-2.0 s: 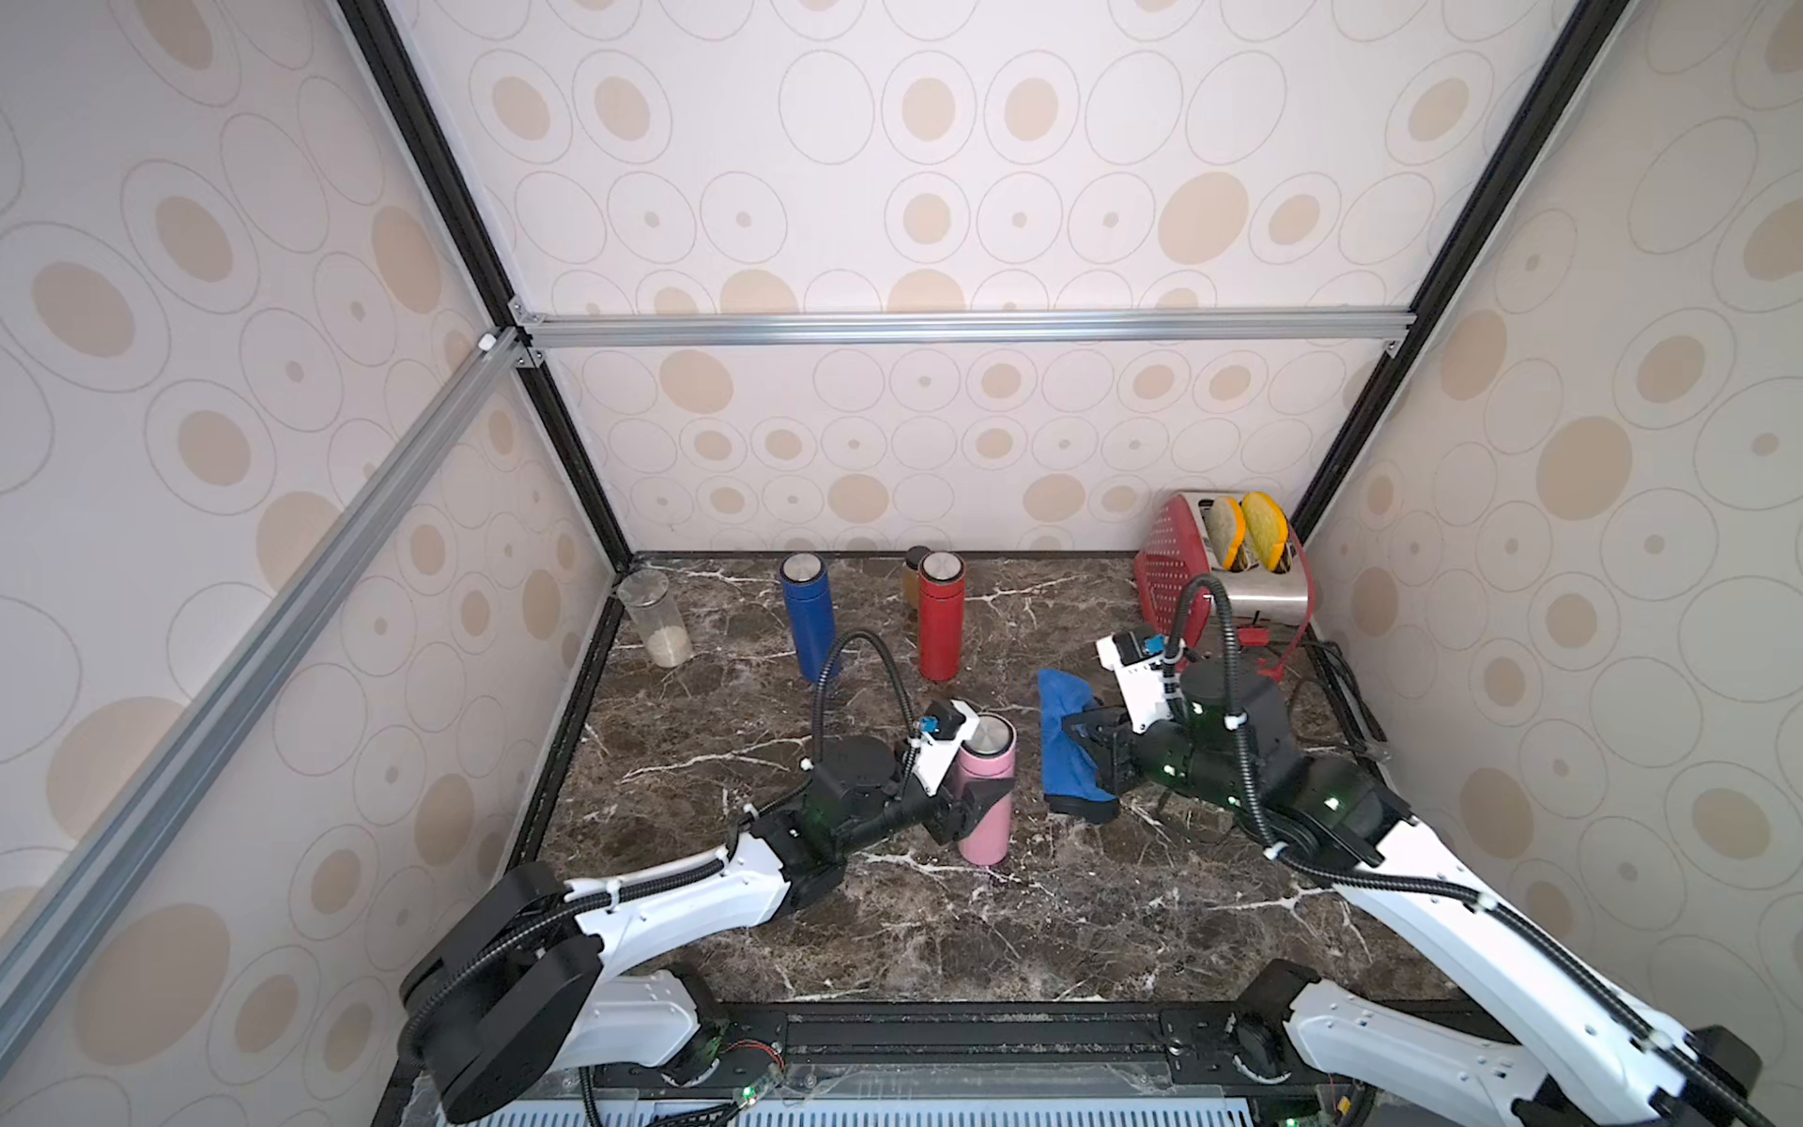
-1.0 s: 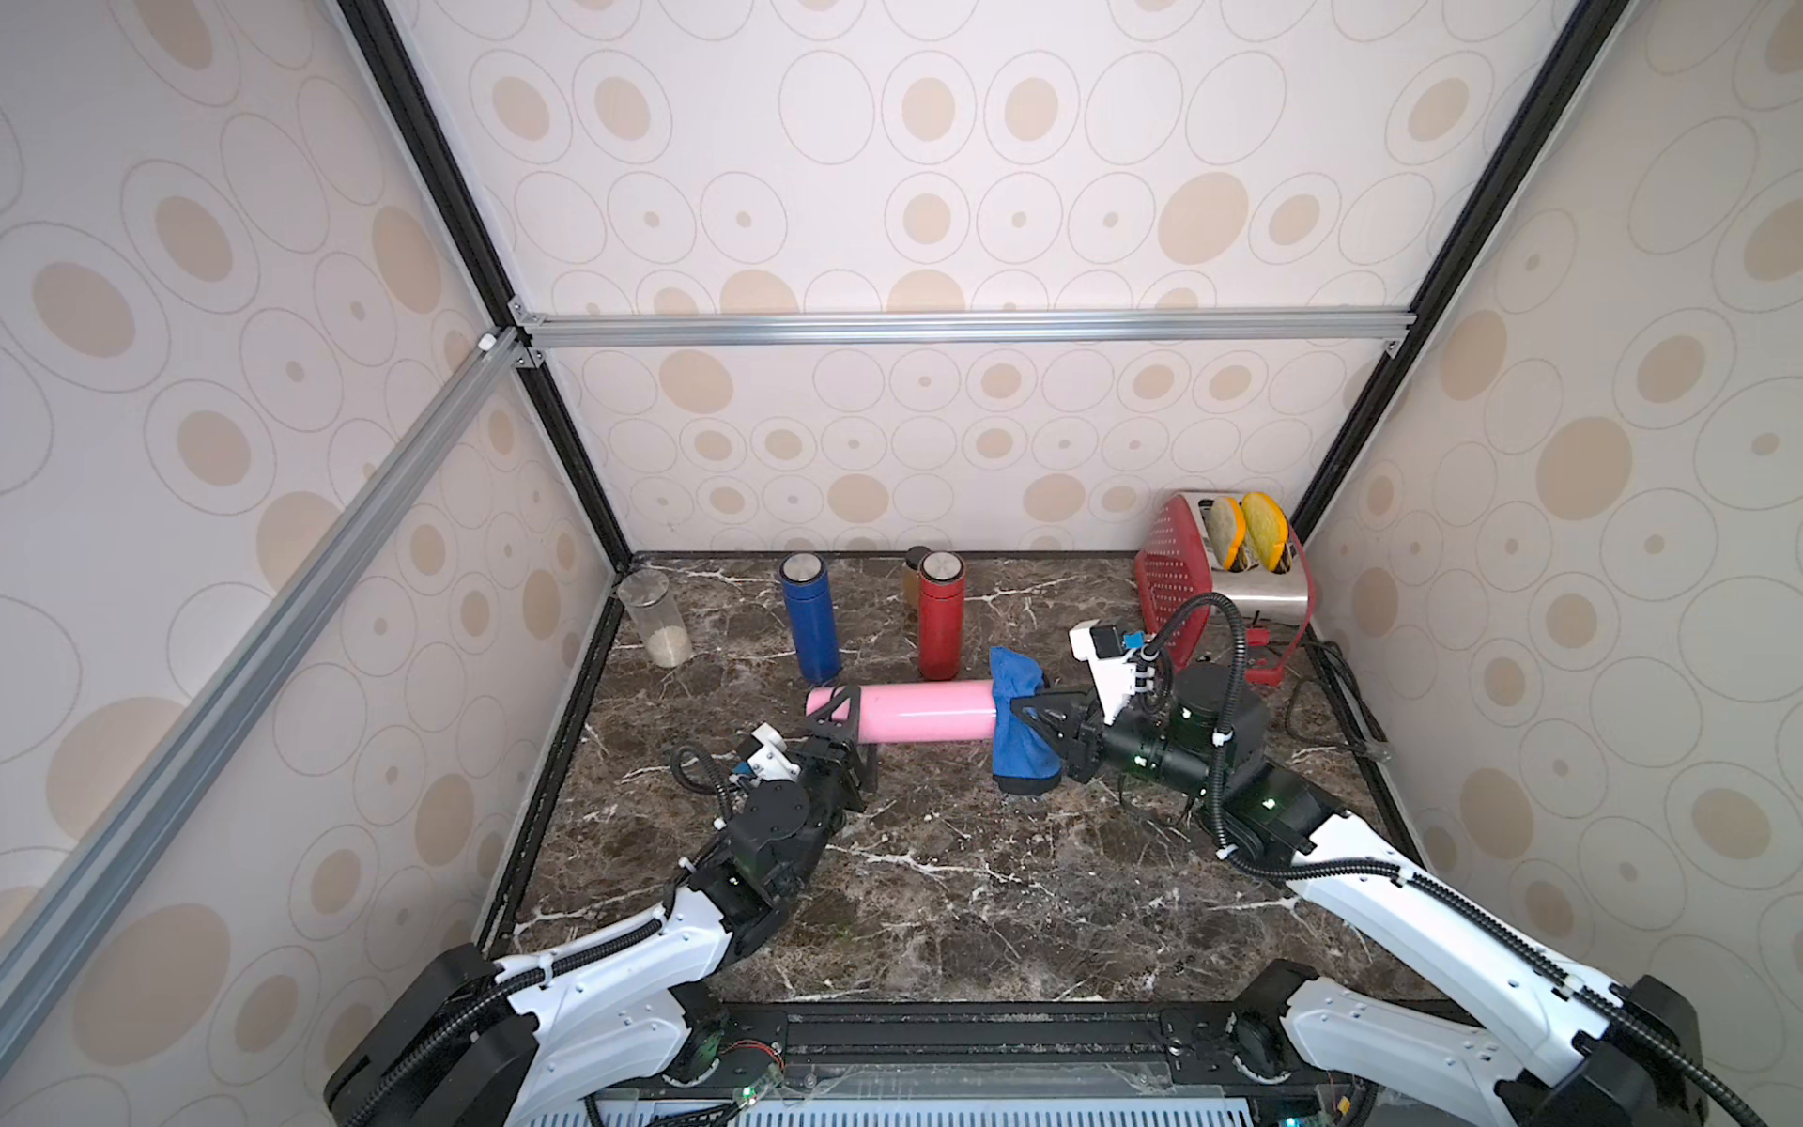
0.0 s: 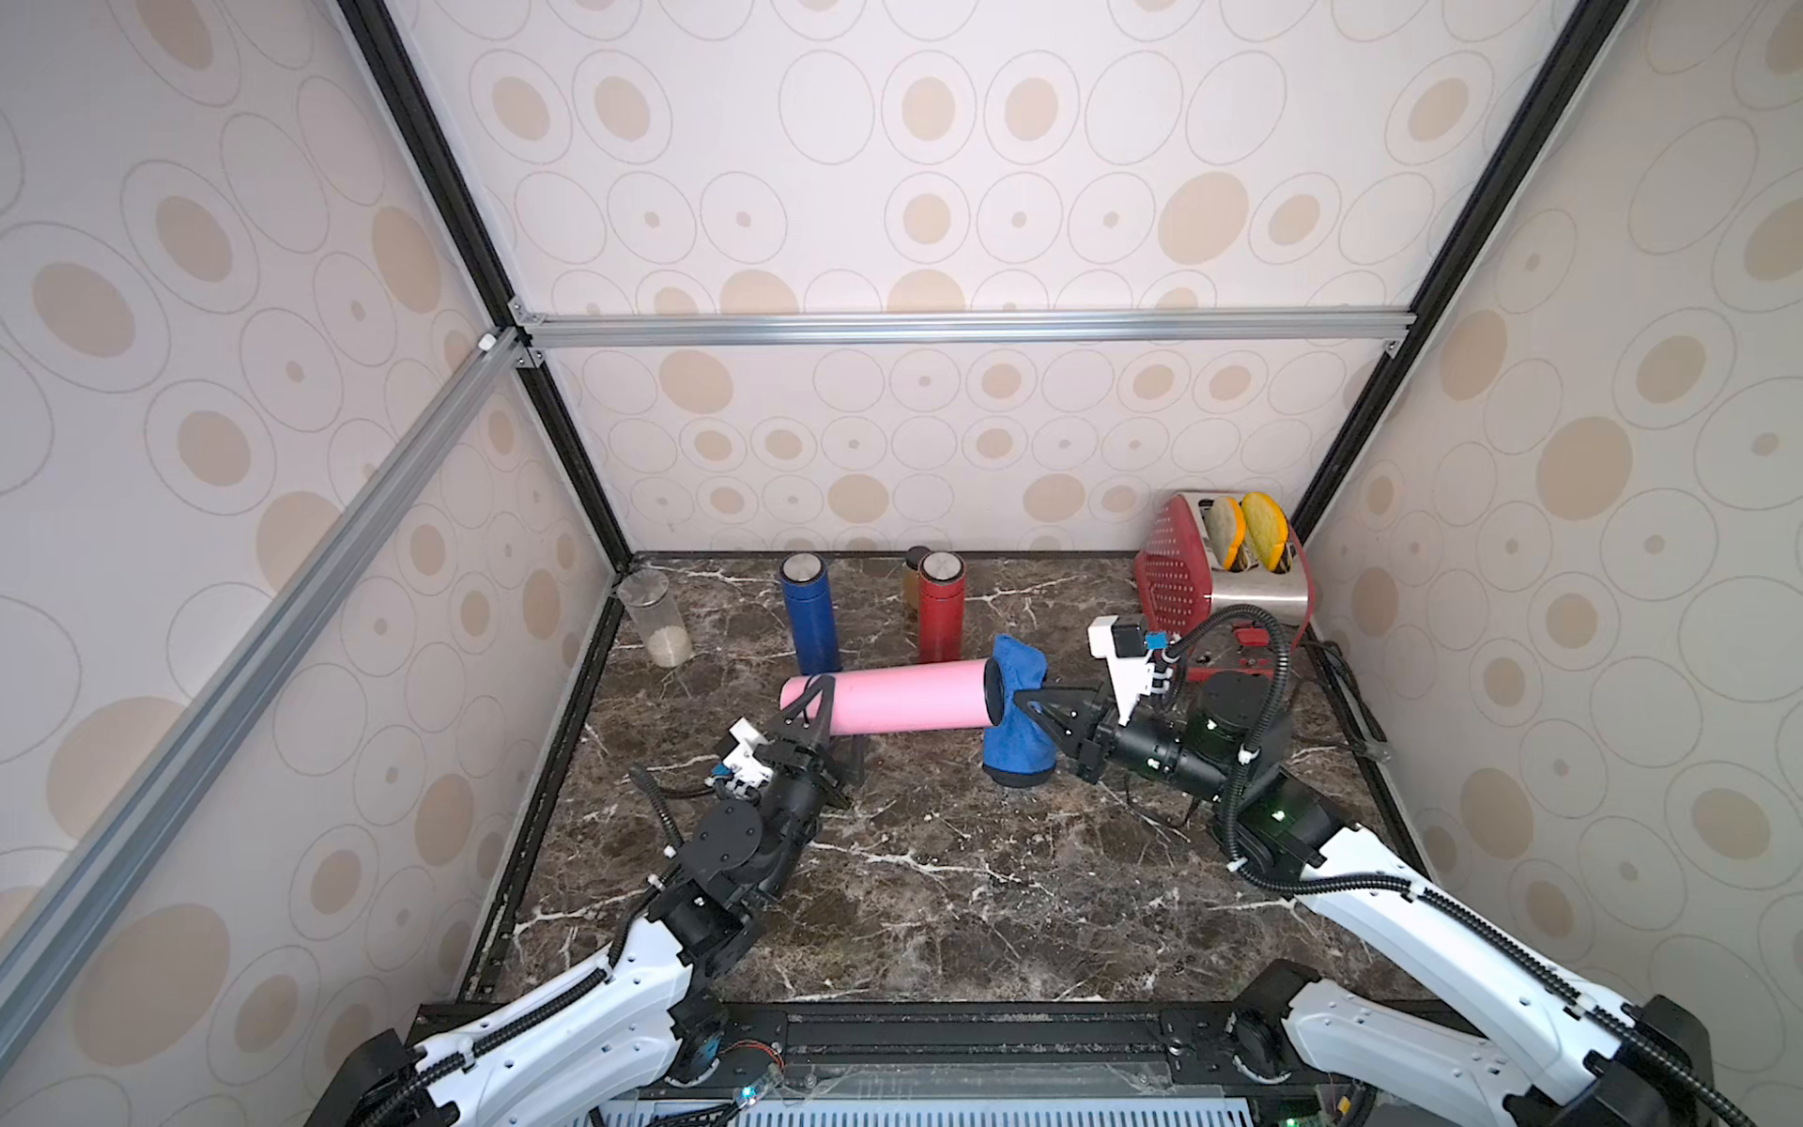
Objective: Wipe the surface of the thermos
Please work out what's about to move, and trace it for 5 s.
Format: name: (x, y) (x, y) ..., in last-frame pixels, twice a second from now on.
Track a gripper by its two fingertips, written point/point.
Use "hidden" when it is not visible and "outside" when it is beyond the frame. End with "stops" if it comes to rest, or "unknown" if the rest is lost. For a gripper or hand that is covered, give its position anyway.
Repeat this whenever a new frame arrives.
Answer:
pink thermos: (893, 699) (895, 703) (890, 702) (879, 699) (865, 693) (861, 692) (853, 690) (835, 650) (867, 630) (902, 622) (948, 664)
blue cloth: (1017, 713) (1019, 708) (1010, 705) (997, 704) (985, 694) (980, 695) (990, 728) (1040, 783) (1043, 808) (1045, 828) (1045, 828)
left gripper: (834, 673)/(839, 724) (841, 678)/(847, 726) (837, 681)/(842, 729) (823, 679)/(831, 727) (808, 675)/(817, 725) (805, 674)/(813, 725) (798, 665)/(802, 717) (791, 620)/(786, 667) (859, 606)/(828, 624) (923, 604)/(874, 596) (973, 649)/(931, 633)
right gripper: (1011, 699)/(1017, 690) (1009, 696)/(1015, 688) (997, 694)/(1003, 686) (986, 690)/(992, 682) (970, 682)/(976, 674) (964, 682)/(969, 674) (975, 708)/(981, 700) (1019, 764)/(1027, 755) (1013, 793)/(1022, 783) (1013, 809)/(1023, 796) (1035, 768)/(1051, 748)

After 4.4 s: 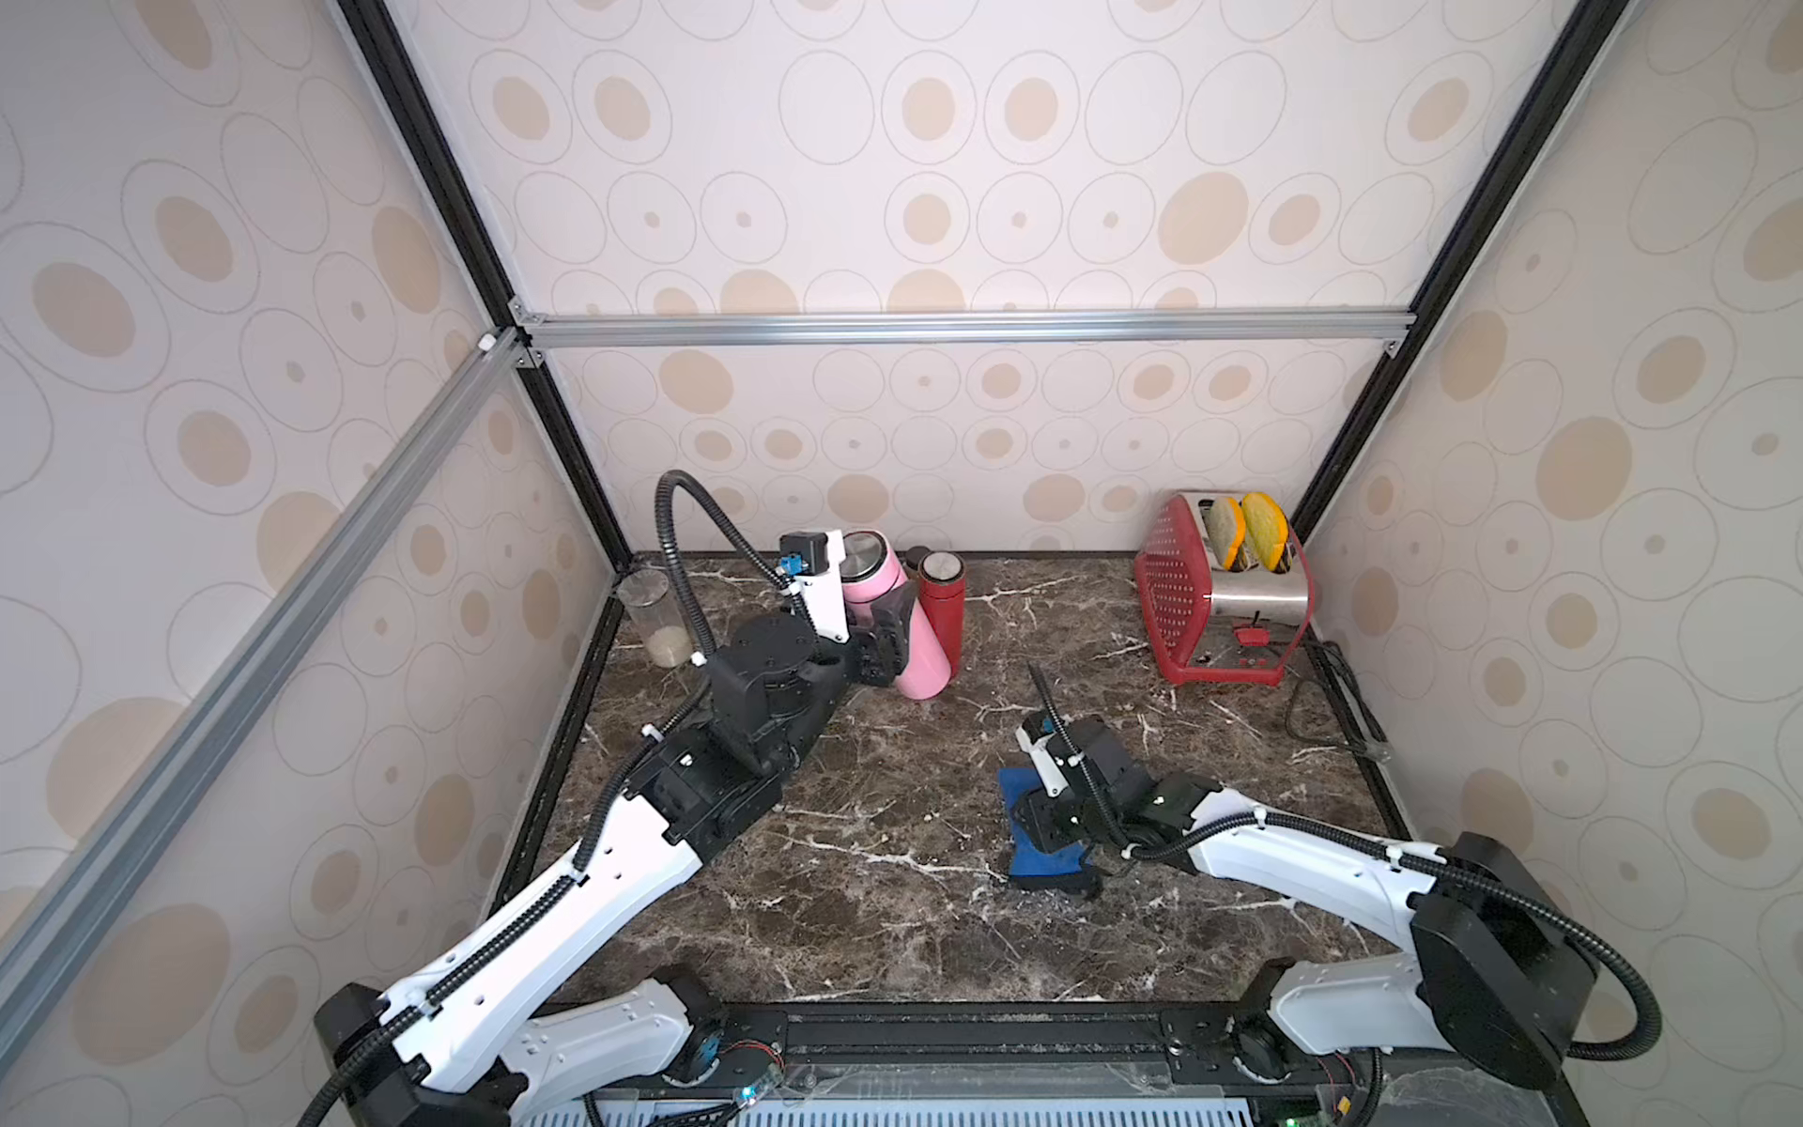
pink thermos: (893, 614) (939, 655) (985, 696) (1017, 721) (1037, 733) (1035, 738) (1028, 740) (1025, 733) (1028, 728) (1040, 720) (1067, 694)
left gripper: (913, 594)/(862, 589) (963, 640)/(920, 625) (1014, 686)/(977, 662) (1045, 714)/(1014, 683) (1063, 728)/(1035, 694) (1061, 731)/(1033, 697) (1056, 732)/(1028, 698) (1054, 724)/(1025, 690) (1054, 719)/(1025, 686) (1058, 741)/(1021, 676) (1026, 774)/(1002, 691)
right gripper: (1009, 817)/(1017, 806) (1031, 776)/(1045, 758) (1053, 735)/(1073, 710) (1044, 716)/(1069, 686) (1016, 712)/(1044, 679) (1011, 711)/(1035, 681) (1005, 712)/(1028, 684) (1003, 704)/(1025, 676) (1005, 700)/(1028, 672) (1019, 694)/(1042, 666) (1047, 664)/(1070, 638)

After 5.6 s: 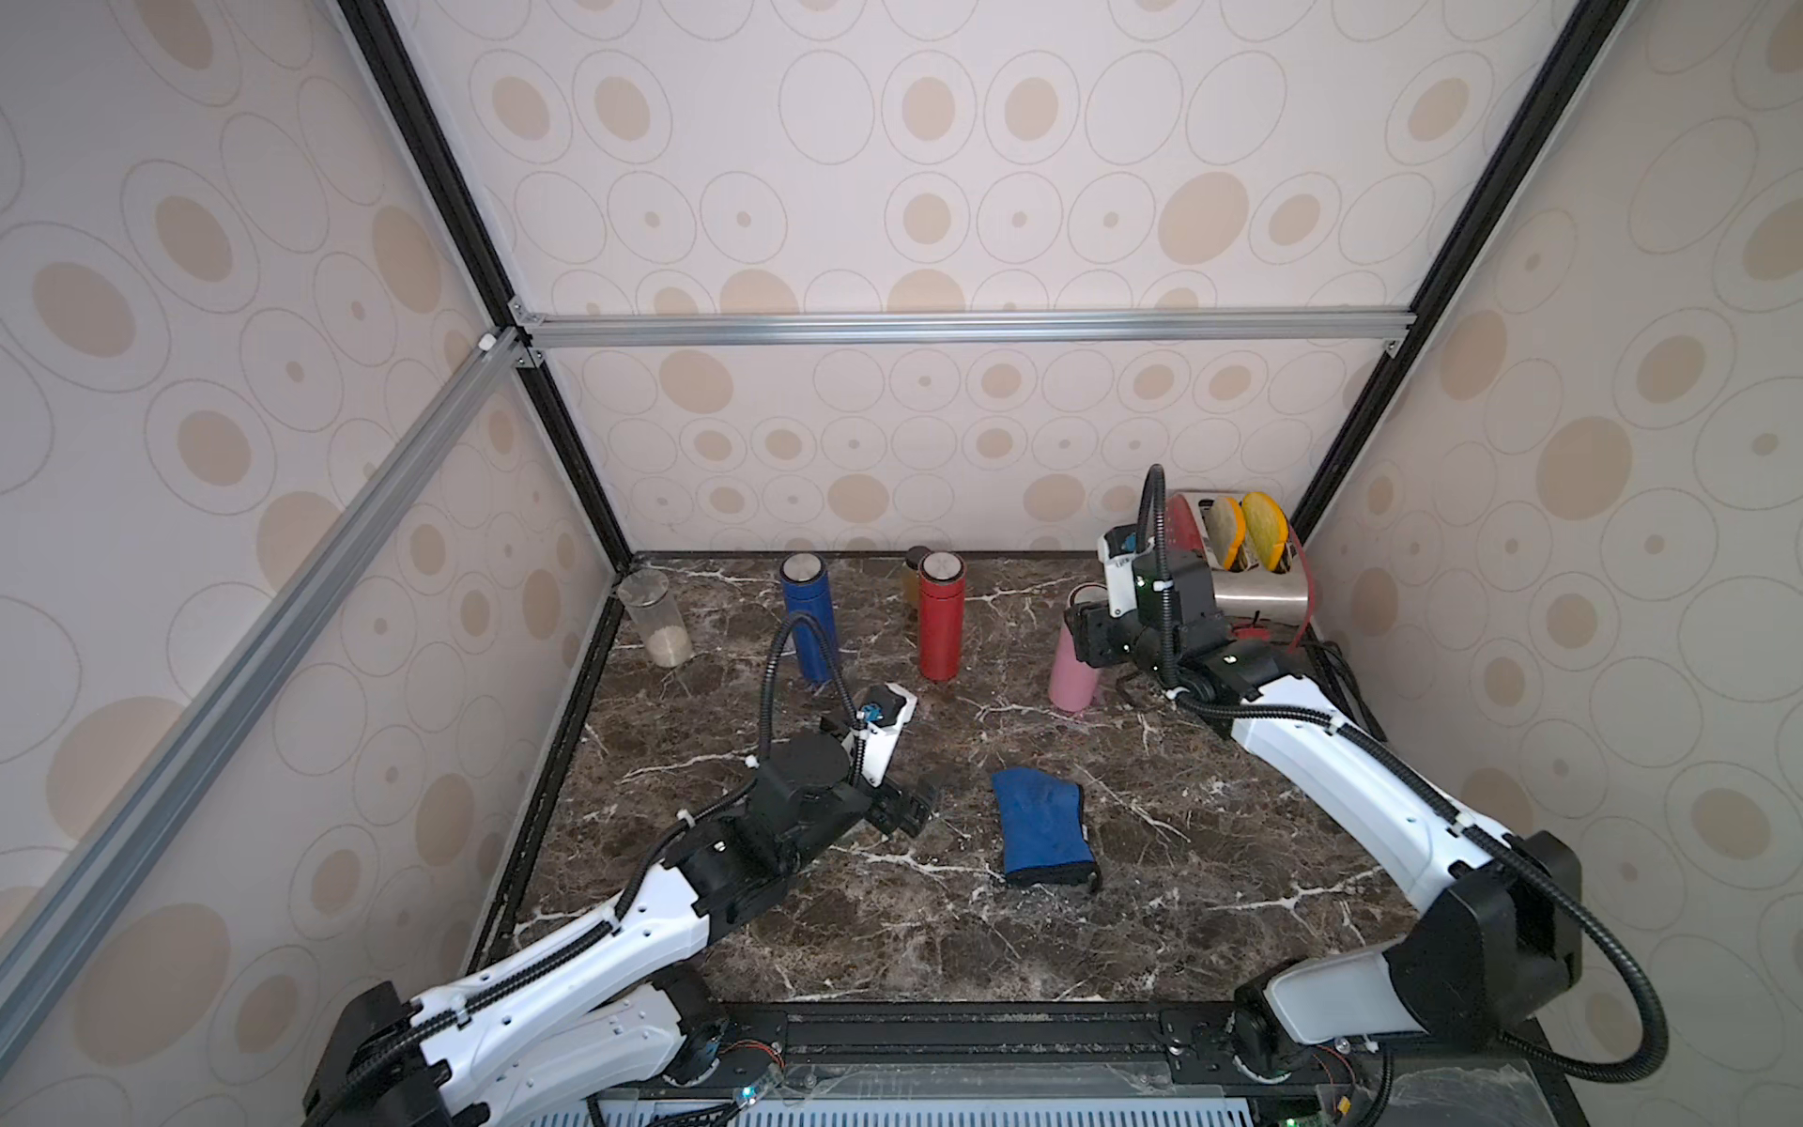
left gripper: (930, 809)/(910, 727) (856, 789)/(803, 744) (845, 786)/(789, 744) (842, 786)/(786, 744) (840, 786)/(784, 744) (825, 775)/(756, 740) (777, 762)/(703, 743) (741, 746)/(667, 744) (739, 729)/(666, 732) (740, 713)/(667, 719) (743, 702)/(671, 707)
right gripper: (1062, 620)/(1085, 603) (1048, 597)/(1071, 583) (1045, 594)/(1068, 580) (1045, 597)/(1071, 583) (1038, 602)/(1078, 579) (1062, 610)/(1098, 585) (1099, 679)/(1132, 654) (1134, 740)/(1178, 722) (1158, 724)/(1206, 712) (1170, 713)/(1222, 705) (1173, 712)/(1226, 703)

